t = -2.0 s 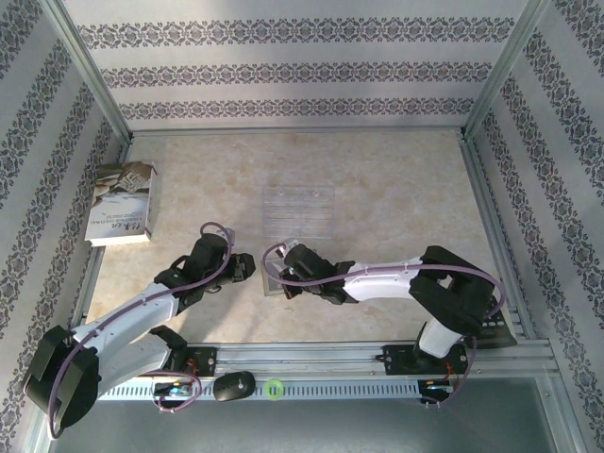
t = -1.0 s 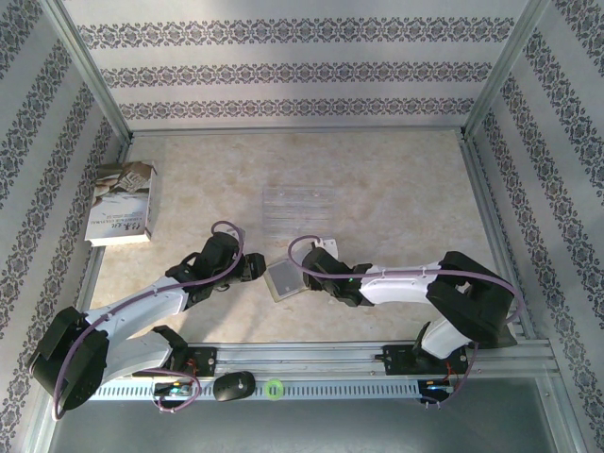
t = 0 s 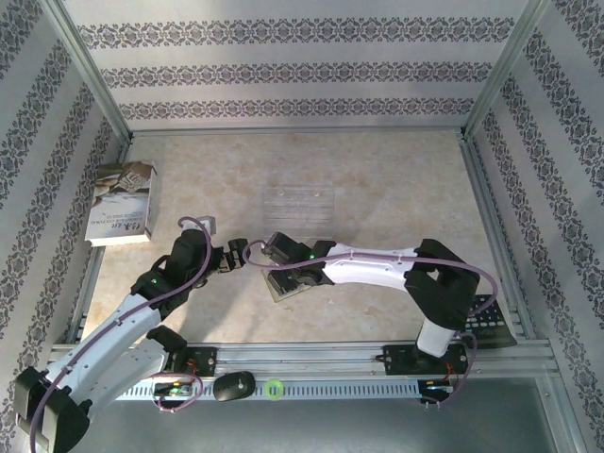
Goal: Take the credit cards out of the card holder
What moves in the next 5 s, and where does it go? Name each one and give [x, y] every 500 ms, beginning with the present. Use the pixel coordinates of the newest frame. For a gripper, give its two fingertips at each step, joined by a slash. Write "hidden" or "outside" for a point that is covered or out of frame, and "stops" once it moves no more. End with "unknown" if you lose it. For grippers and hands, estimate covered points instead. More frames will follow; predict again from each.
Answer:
robot's left gripper: [213, 249]/[244, 245] [217, 252]/[243, 247] [231, 255]/[243, 253] [253, 266]/[258, 266] [246, 263]/[256, 262] [220, 256]/[243, 252] [217, 258]/[239, 255] [220, 261]/[241, 258] [220, 261]/[241, 258] [238, 266]/[248, 264] [260, 274]/[261, 274]
robot's right gripper: [277, 280]/[288, 271] [279, 286]/[289, 277] [283, 279]/[283, 279] [279, 273]/[279, 273] [296, 270]/[306, 268] [272, 263]/[283, 257] [273, 278]/[284, 271] [268, 290]/[280, 279] [268, 288]/[277, 279] [276, 279]/[276, 279] [276, 278]/[276, 278]

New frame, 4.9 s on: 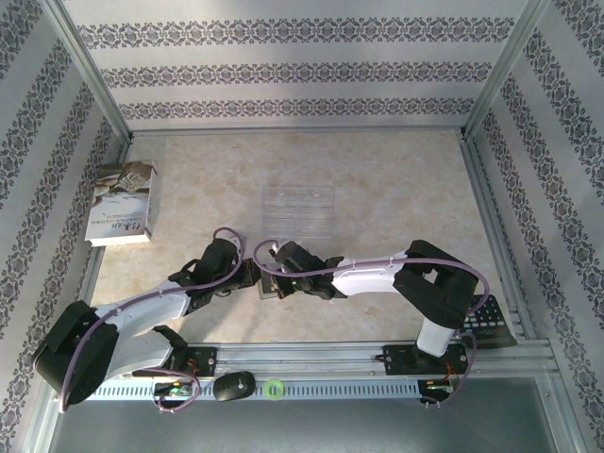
robot's left gripper: [260, 270]/[261, 270] [262, 275]/[262, 275] [265, 276]/[266, 276] [266, 275]/[267, 275] [267, 276]/[268, 276] [287, 273]/[287, 273] [306, 280]/[307, 280] [305, 290]/[305, 290] [300, 283]/[302, 284] [266, 268]/[269, 268] [263, 273]/[267, 273]
robot's right gripper: [277, 278]/[277, 278] [276, 277]/[276, 277] [276, 276]/[276, 276] [287, 270]/[294, 268] [302, 269]/[312, 267] [303, 270]/[316, 268] [319, 251]/[325, 250] [316, 255]/[316, 255] [304, 259]/[304, 259] [285, 270]/[285, 270] [294, 274]/[295, 274]

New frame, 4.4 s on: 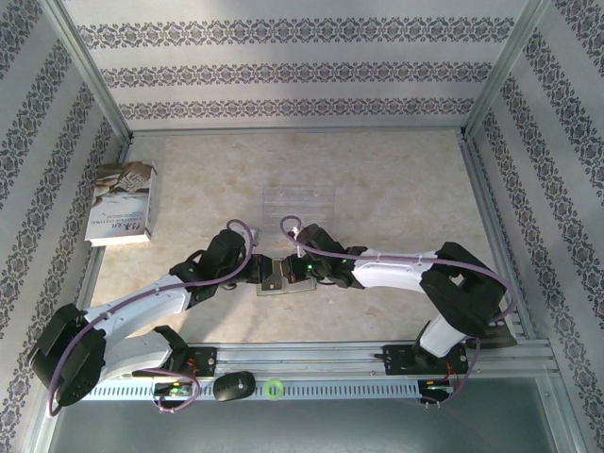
robot's left gripper: [270, 265]/[273, 265] [262, 273]/[267, 273] [264, 275]/[267, 275] [266, 273]/[269, 273] [261, 267]/[273, 268] [265, 269]/[278, 272] [266, 272]/[276, 275] [263, 271]/[277, 275] [262, 275]/[276, 280] stops
robot's right gripper: [284, 268]/[284, 268] [295, 275]/[295, 275] [282, 267]/[284, 267] [287, 268]/[289, 268] [289, 268]/[291, 268] [291, 266]/[293, 266] [292, 267]/[294, 267] [292, 267]/[294, 267] [292, 267]/[294, 267] [290, 266]/[294, 266] [279, 266]/[281, 266]

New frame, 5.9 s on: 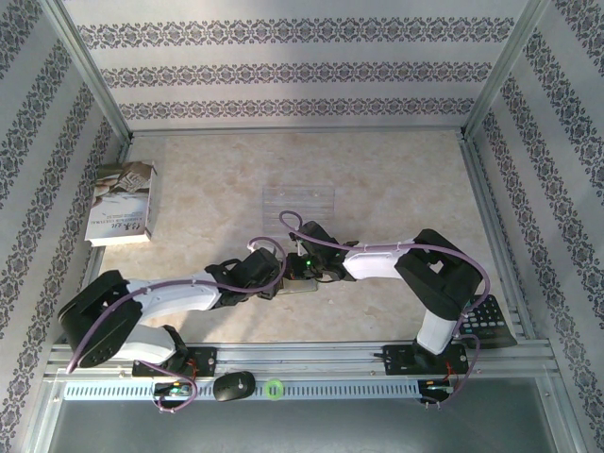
robot's left gripper: [261, 278]/[275, 281] [249, 277]/[258, 279] [250, 281]/[259, 282] [250, 280]/[260, 282] [257, 278]/[272, 282] stops

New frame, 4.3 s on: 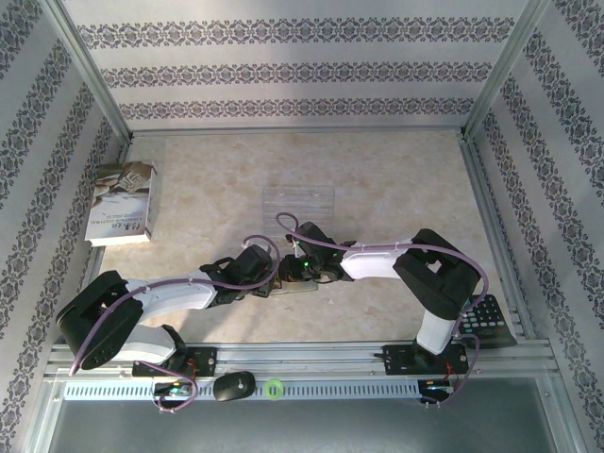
black credit card: [272, 276] [272, 275] [273, 275] [274, 275] [281, 273] [282, 273] [282, 273] [283, 273] [288, 272] [293, 271] [294, 271]
robot's left gripper: [261, 278]/[270, 280] [261, 278]/[270, 280] [260, 278]/[271, 281] [257, 277]/[270, 279] [255, 280]/[267, 282] [264, 267]/[276, 270] [262, 267]/[272, 269] [263, 270]/[272, 272] [262, 271]/[272, 273] [263, 271]/[273, 273] [263, 265]/[274, 267]
robot's right gripper: [281, 273]/[284, 273] [279, 274]/[284, 274] [279, 276]/[283, 275] [286, 273]/[286, 273] [295, 271]/[301, 270] [295, 267]/[300, 267] [292, 276]/[296, 276] [289, 276]/[294, 276] [292, 275]/[293, 275] [302, 273]/[308, 273] [301, 271]/[308, 270]

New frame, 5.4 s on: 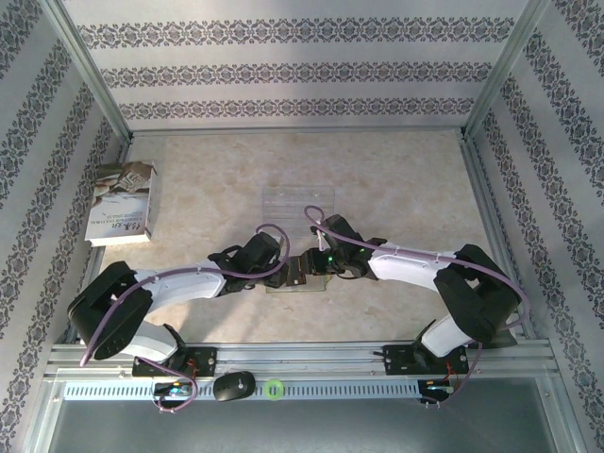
black credit card: [294, 271] [294, 271] [294, 271] [295, 269] [307, 260] [299, 246] [286, 231] [282, 235] [280, 237] [283, 203] [275, 196]
robot's left gripper: [274, 270]/[284, 272] [274, 271]/[284, 273] [275, 271]/[284, 273] [275, 271]/[284, 273] [272, 270]/[285, 272] [273, 246]/[286, 249] [276, 246]/[285, 249] [278, 244]/[282, 246] [278, 245]/[279, 246] [278, 209]/[278, 210] [281, 187]/[282, 188]
robot's right gripper: [302, 265]/[309, 265] [302, 269]/[308, 269] [299, 270]/[305, 270] [301, 268]/[301, 268] [315, 259]/[315, 259] [309, 235]/[309, 235] [295, 231]/[295, 231] [291, 234]/[291, 234] [288, 236]/[289, 235] [313, 223]/[315, 223] [320, 226]/[322, 227]

